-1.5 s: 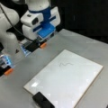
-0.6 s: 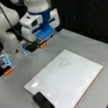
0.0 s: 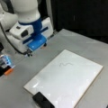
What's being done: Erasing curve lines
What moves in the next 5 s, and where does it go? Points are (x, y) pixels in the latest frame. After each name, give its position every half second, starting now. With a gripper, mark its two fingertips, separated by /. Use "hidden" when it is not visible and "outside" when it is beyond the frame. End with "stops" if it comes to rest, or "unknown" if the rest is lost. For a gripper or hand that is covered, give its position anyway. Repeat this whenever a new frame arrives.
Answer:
gripper: (32, 55)/(44, 46) (30, 64)/(43, 54) (28, 73)/(42, 63) (27, 81)/(42, 71) (29, 88)/(45, 78) (31, 96)/(46, 85) (32, 100)/(46, 88) (33, 105)/(45, 91) (35, 105)/(46, 92) (36, 106)/(48, 93) outside/(48, 96)

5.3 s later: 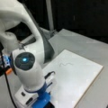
black whiteboard eraser: (44, 102) (44, 102) (44, 102) (44, 102) (44, 102) (43, 101) (43, 99) (42, 97) (44, 83) (47, 70) (50, 64)
gripper: (36, 106)/(48, 96) (37, 106)/(50, 94) (37, 106)/(49, 96) outside/(50, 97) outside/(50, 98) (40, 106)/(47, 100) (40, 106)/(47, 99) (37, 99)/(45, 92) (36, 83)/(44, 77) (42, 69)/(50, 65) (46, 61)/(54, 57)

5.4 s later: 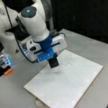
black whiteboard eraser: (52, 60) (52, 62) (54, 63) (55, 64) (55, 65) (55, 66) (55, 67) (56, 68) (58, 68) (61, 67) (65, 67)
gripper: (48, 59)/(56, 56) (49, 61)/(57, 58) (50, 62)/(57, 59) (53, 63)/(60, 60) (53, 63)/(60, 61) (52, 64)/(59, 61) (51, 65)/(58, 62) (52, 66)/(59, 63) (55, 66)/(62, 63) (58, 66)/(65, 62) (62, 65)/(69, 62)

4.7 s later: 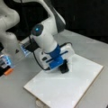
black whiteboard eraser: (63, 67) (67, 66) (70, 66) (75, 65) (78, 65) (75, 63) (63, 57) (57, 56) (53, 58) (50, 67) (46, 77)
gripper: (59, 65)/(66, 62) (63, 65)/(70, 62) (66, 65)/(73, 61) (71, 64)/(78, 60) (75, 64)/(82, 60) (70, 62)/(77, 59) (56, 55)/(63, 53) (53, 56)/(61, 53) (49, 57)/(56, 54) (45, 66)/(53, 62) (41, 79)/(49, 74)

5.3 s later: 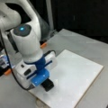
black whiteboard eraser: (44, 82) (43, 87) (43, 92) (44, 96) (44, 97) (43, 99) (43, 101) (43, 102) stops
gripper: (39, 84)/(47, 78) (39, 90)/(46, 83) (38, 95)/(45, 88) (39, 100)/(46, 92) (39, 100)/(45, 92) (37, 103)/(44, 95) (38, 105)/(45, 97) (39, 106)/(46, 98) (39, 106)/(46, 99) (39, 106)/(46, 99) outside/(48, 98)

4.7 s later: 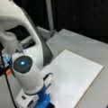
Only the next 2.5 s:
gripper: outside/(47, 99) outside/(48, 97) (34, 103)/(47, 91) (34, 93)/(48, 81) (42, 80)/(54, 70) (44, 73)/(56, 64)

